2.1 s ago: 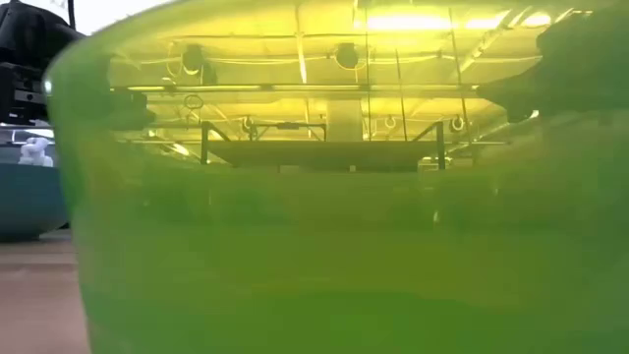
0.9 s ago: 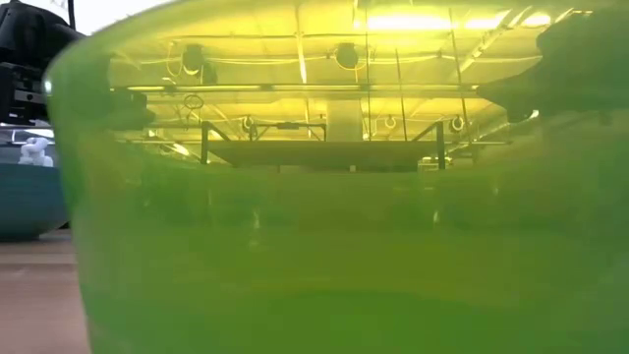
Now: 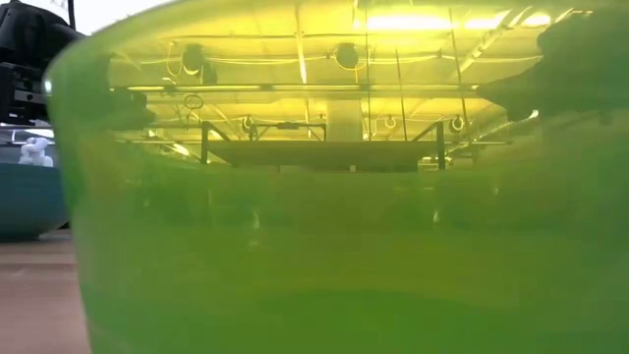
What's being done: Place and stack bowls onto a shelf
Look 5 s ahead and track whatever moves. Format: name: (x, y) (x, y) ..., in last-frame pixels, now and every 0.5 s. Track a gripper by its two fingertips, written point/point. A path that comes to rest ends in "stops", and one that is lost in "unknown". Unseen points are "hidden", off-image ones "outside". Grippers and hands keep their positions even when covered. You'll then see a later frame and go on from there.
robot's left gripper: (150, 122)/(146, 121) (158, 123)/(155, 123) (161, 86)/(160, 85) (159, 35)/(158, 31) (159, 27)/(159, 22) (173, 35)/(173, 30) (176, 49)/(176, 44) (187, 48)/(187, 41) (224, 48)/(221, 32) (247, 100)/(241, 93) (269, 125)/(259, 125)
robot's right gripper: (476, 113)/(476, 113) (476, 113)/(476, 113) (475, 100)/(475, 100) (480, 64)/(480, 64) (479, 60)/(479, 60) (480, 60)/(479, 60) (480, 59)/(480, 59) (481, 52)/(481, 52) (479, 53)/(479, 53) (488, 45)/(488, 45) (484, 41)/(484, 41)

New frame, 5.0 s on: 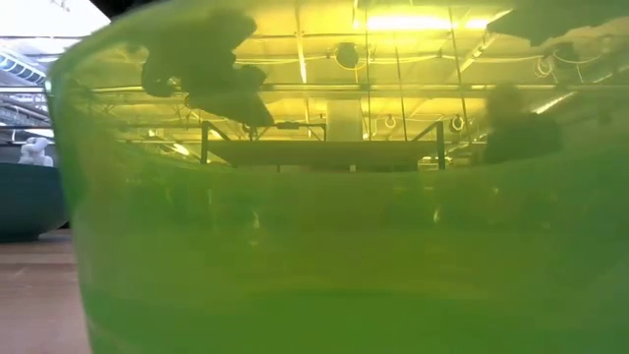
pink bowl: hidden hidden hidden hidden hidden hidden (282, 124) (270, 80) (258, 106) (260, 116) (263, 122)
robot's left gripper: (271, 125)/(261, 125) (283, 149)/(268, 152) (285, 151)/(268, 155) (295, 174)/(279, 180) (298, 205)/(285, 210) (300, 187)/(300, 187) (255, 109)/(255, 109) (270, 65)/(270, 65) (262, 103)/(262, 103) (262, 125)/(262, 125) (258, 128)/(258, 127)

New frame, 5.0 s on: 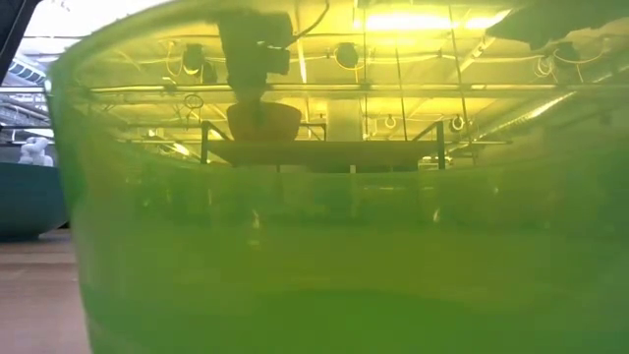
robot's left gripper: (258, 128)/(258, 127) (258, 117)/(257, 116) (266, 55)/(265, 52) (228, 45)/(229, 40) stops
robot's right gripper: (483, 46)/(483, 46) (483, 44)/(483, 45) (481, 32)/(481, 32) (478, 55)/(478, 55) (520, 88)/(520, 88) (495, 107)/(495, 107) (481, 112)/(481, 112) (480, 120)/(482, 119) (477, 150)/(484, 152) (481, 169)/(486, 171) (483, 185)/(487, 187)

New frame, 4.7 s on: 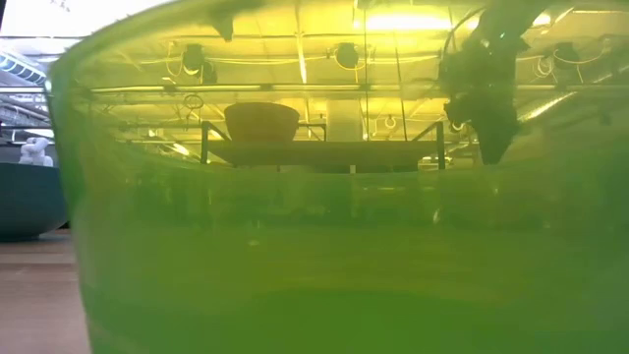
grayish bowl: hidden hidden hidden hidden hidden (499, 96) (453, 76) (377, 56) (335, 52) (319, 49) (316, 39)
robot's left gripper: (227, 42)/(228, 35) (227, 42)/(228, 35) (227, 42)/(228, 35) (227, 42)/(228, 35) (227, 42)/(228, 35) (226, 42)/(228, 36) (216, 30)/(218, 26) (198, 1)/outside outside (207, 3)/outside (251, 5)/(243, 0)
robot's right gripper: (484, 177)/(489, 179) (482, 192)/(486, 193) (475, 200)/(479, 200) (494, 220)/(497, 220) (497, 216)/(497, 216) (503, 138)/(503, 138) (447, 79)/(447, 79) (366, 63)/(366, 63) (311, 59)/(311, 59) (331, 66)/(331, 66) (344, 43)/(344, 43)

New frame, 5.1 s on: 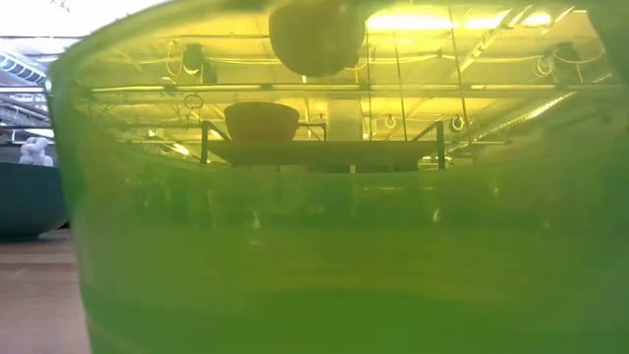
grayish bowl: (316, 37) (313, 30) (316, 29) (314, 28) (311, 27) (308, 26) (283, 50) (258, 75) (261, 88) (265, 100) (266, 108)
robot's left gripper: outside outside outside outside outside (280, 4)/(279, 3) (258, 38)/(257, 38) (254, 60)/(254, 60) (266, 90)/(266, 90) (260, 95)/(260, 93) (246, 57)/(246, 53)
robot's right gripper: (346, 43)/(346, 43) (349, 28)/(349, 28) (352, 24)/(352, 24) (356, 27)/(356, 27) (347, 28)/(344, 28) (341, 35)/(329, 37) (355, 6)/(348, 4) outside outside outside outside

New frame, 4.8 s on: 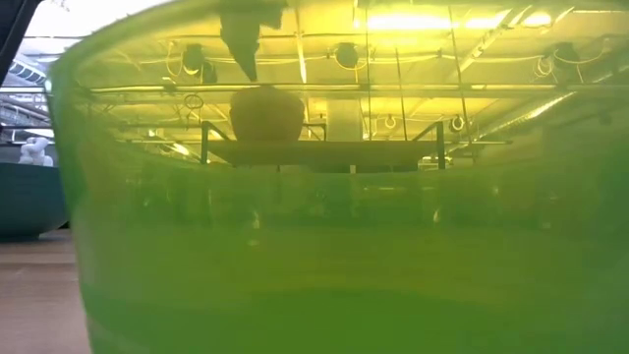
robot's left gripper: (253, 81)/(252, 79) (227, 32)/(226, 22) outside outside outside outside outside outside outside outside outside
robot's right gripper: outside outside outside (488, 17)/(472, 28) (523, 85)/(511, 95) (543, 148)/(532, 154) (535, 193)/(523, 194) (535, 195)/(522, 198) (545, 220)/(530, 222) (524, 236)/(522, 236) (502, 172)/(502, 172)

